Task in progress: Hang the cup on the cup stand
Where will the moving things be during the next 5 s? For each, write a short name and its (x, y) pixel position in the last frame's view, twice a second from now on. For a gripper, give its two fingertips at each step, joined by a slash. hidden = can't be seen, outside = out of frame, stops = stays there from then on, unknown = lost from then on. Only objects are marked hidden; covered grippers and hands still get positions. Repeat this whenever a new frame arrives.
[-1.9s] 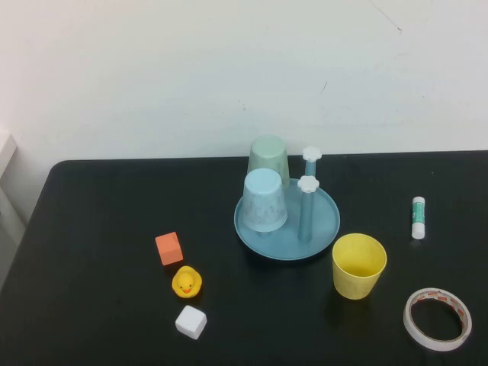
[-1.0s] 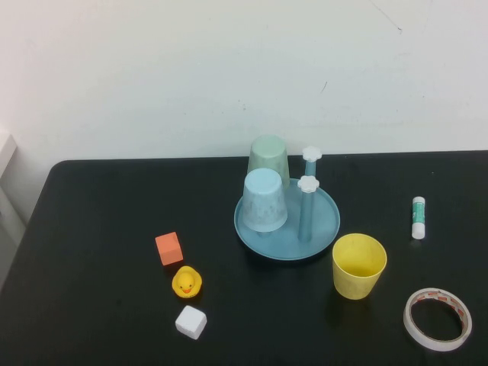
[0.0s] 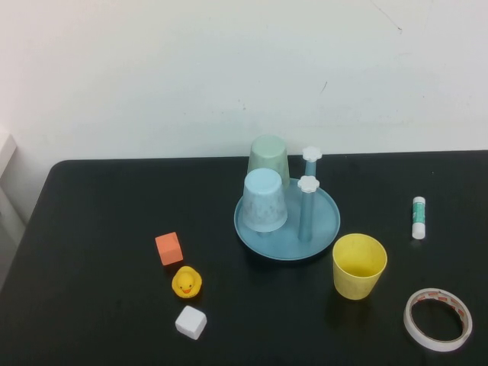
yellow plastic cup: (359, 265) (359, 265) (359, 265) (359, 265) (335, 231) (312, 197) (288, 163) (190, 204) (92, 245) (15, 281) (15, 283)
robot's left gripper: outside outside outside outside (17, 276)/(17, 276) (8, 251)/outside (22, 262)/outside (5, 255)/outside (6, 252)/outside outside outside
robot's right gripper: outside outside (484, 268)/(484, 268) (365, 251)/(379, 236) (364, 256)/(376, 241) (361, 264)/(363, 262) (290, 154)/(292, 152) (72, 164)/(75, 160) (2, 177)/(5, 172) outside outside

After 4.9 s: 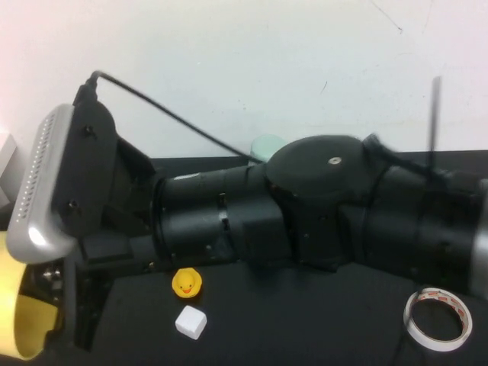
yellow plastic cup: (17, 297) (9, 225) (109, 160) (205, 109) (278, 115) (309, 123) (307, 150) (311, 155) (315, 161) (314, 169) (310, 203)
robot's left gripper: outside outside (77, 80)/(120, 90) (237, 66)/(263, 101) (298, 88)/(310, 115) (335, 109)/(342, 136) (338, 128)/(344, 153) (353, 147)/(360, 172) (344, 139)/(354, 164) (342, 147)/(350, 173) (327, 135)/(337, 158)
robot's right gripper: outside (73, 272)/(80, 209) (341, 246)/(343, 223) (472, 318)/(473, 317) outside outside outside outside outside outside outside

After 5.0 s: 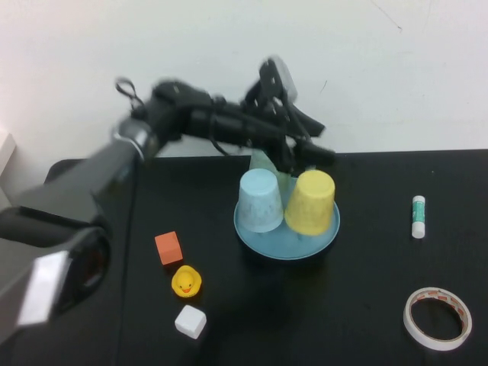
robot's left gripper: (327, 135)/(337, 158) outside outside outside outside outside outside stops

